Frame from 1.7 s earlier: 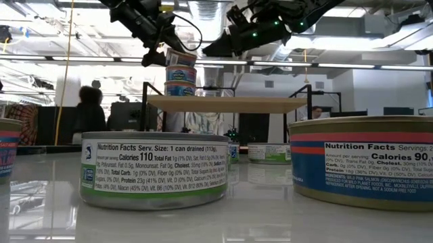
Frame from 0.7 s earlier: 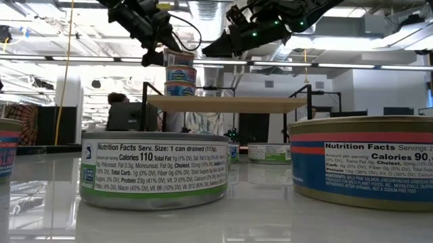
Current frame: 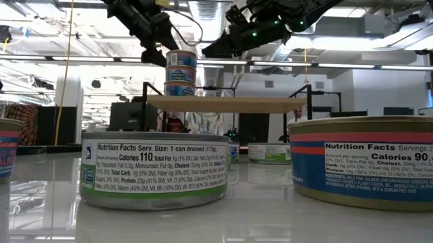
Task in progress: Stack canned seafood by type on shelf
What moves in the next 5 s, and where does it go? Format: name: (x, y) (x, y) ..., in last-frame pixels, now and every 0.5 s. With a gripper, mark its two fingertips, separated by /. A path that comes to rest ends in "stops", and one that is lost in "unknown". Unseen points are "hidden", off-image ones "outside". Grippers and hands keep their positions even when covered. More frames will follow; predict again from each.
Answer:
blue and pink salmon can: (5, 151) (5, 151) (5, 151) (5, 151) (5, 151) (15, 151) (60, 150) (78, 150) (78, 150) (78, 150) (86, 149)
robot's left gripper: (171, 69)/(178, 55) (168, 33)/(168, 25) (184, 7)/outside (163, 31)/(145, 12) (65, 61)/outside (47, 125)/outside (111, 108)/(80, 120) (106, 111)/(97, 103) (103, 123)/(102, 118) (93, 130)/(91, 126) (94, 141)/(94, 141)
robot's right gripper: (202, 53)/(205, 56) (214, 46)/(217, 48) (230, 21)/(234, 28) (219, 16)/(225, 30) outside/(236, 18) outside/(240, 6) outside/(240, 6) outside outside outside outside

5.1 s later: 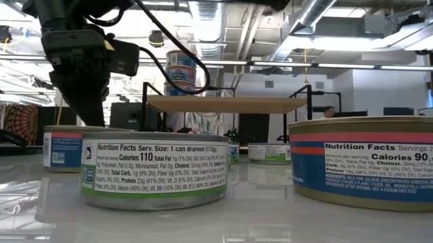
blue and pink salmon can: (88, 148) (100, 143) (111, 137) (119, 134) (122, 134) (125, 134) (125, 134) (118, 134) (130, 117) (153, 86) (179, 50)
robot's left gripper: (96, 142)/(96, 141) (100, 145)/(100, 145) (124, 88)/(124, 85) (142, 68)/(138, 42) (122, 87)/(141, 82) (121, 101)/(149, 96) (115, 119)/(145, 114) (110, 123)/(130, 122) (111, 133)/(119, 134) (167, 27)/(168, 34) (173, 17)/(168, 28)
robot's right gripper: outside (169, 4)/(178, 29) (215, 6)/(219, 18) (226, 16)/(228, 21) (253, 37)/(255, 37) (285, 27)/(279, 30) (302, 17)/(286, 22) (299, 7)/(283, 13) outside/(283, 7) (292, 2)/(284, 14) (275, 6)/(274, 14)

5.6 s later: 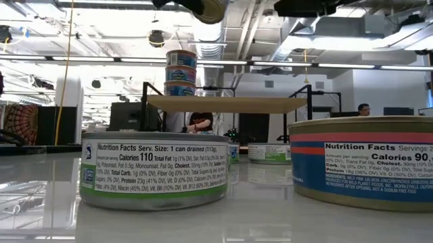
blue and pink salmon can: (210, 7) (214, 18) (191, 22) (181, 34) (179, 36) (179, 40) (176, 41) (181, 41) stops
robot's left gripper: (206, 2)/(201, 13) (209, 18)/(204, 27) (186, 21)/(183, 30) (177, 32)/(174, 43) (175, 37)/(171, 47) (175, 38)/(171, 49) (173, 41)/(168, 53) (181, 36)/(174, 51) (179, 37)/(172, 51) stops
robot's right gripper: (273, 10)/(276, 14) (283, 32)/(288, 34) (279, 20)/(285, 19) (274, 10)/(282, 10) (272, 12)/(280, 14) (258, 16)/(265, 18) (248, 22)/(256, 23) stops

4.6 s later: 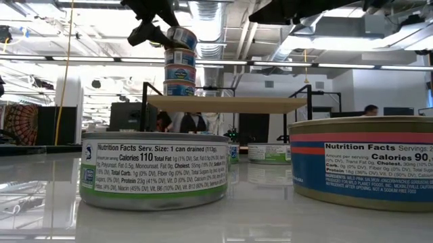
robot's left gripper: (180, 32)/(172, 46) (178, 34)/(170, 48) (174, 35)/(165, 48) (175, 37)/(166, 50) (173, 34)/(163, 46) (172, 34)/(163, 47) (172, 34)/(163, 46) (175, 29)/(166, 42) outside/(188, 10) (195, 76)/(182, 73) (179, 101)/(148, 119)
robot's right gripper: (248, 20)/(256, 22) (248, 19)/(256, 21) (248, 19)/(256, 21) (248, 18)/(256, 20) (248, 18)/(256, 20) (248, 18)/(256, 20) (246, 17)/(254, 20) (233, 33)/(241, 36) (267, 19)/(272, 25) (269, 44)/(268, 55) (300, 25)/(295, 41)

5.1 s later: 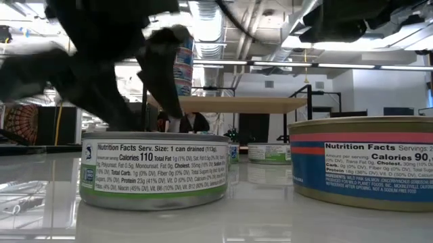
green and white tuna can: hidden hidden hidden (147, 133) (153, 133) (170, 132) (186, 132) (205, 141) (225, 152) (238, 157) (242, 157)
robot's left gripper: (180, 119)/(150, 142) (175, 146)/(167, 152) (131, 165)/(131, 165) (117, 170)/(117, 170) (180, 49)/(169, 43) (185, 107)/(154, 99) (184, 118)/(174, 119) (189, 99)/(187, 100) (196, 95)/(183, 100) (210, 147)/(195, 158) (203, 154)/(203, 154)
robot's right gripper: (302, 23)/(298, 39) (310, 8)/(304, 31) (310, 11)/(304, 32) (306, 8)/(302, 31) (306, 7)/(302, 31) (306, 8)/(302, 31) (326, 13)/(317, 34) (339, 40)/(331, 57) (334, 41)/(328, 58) (332, 36)/(327, 55) (300, 90)/(302, 101)

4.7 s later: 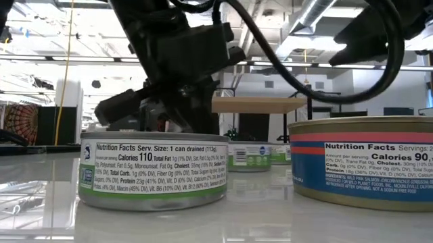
green and white tuna can: (241, 157) (242, 157) (244, 157) (249, 157) (262, 157) (262, 157) (264, 157) (268, 136) (269, 138) (262, 137) (262, 137)
robot's left gripper: (205, 152)/(203, 154) (204, 154)/(204, 154) (205, 153)/(205, 153) (218, 118)/(218, 118) (222, 113)/(216, 117) (228, 109)/(216, 118) (229, 109)/(216, 118) (237, 104)/(224, 113) (252, 97)/(246, 103) (246, 96)/(243, 101) (213, 77)/(207, 80)
robot's right gripper: (334, 43)/(329, 63) (278, 113)/(284, 119) (261, 153)/(269, 145) (272, 156)/(280, 149) (275, 135)/(283, 132) (283, 140)/(291, 134) (288, 148)/(298, 141) (298, 159)/(306, 152) (299, 160)/(307, 152) (287, 137)/(288, 128) (269, 129)/(268, 121)

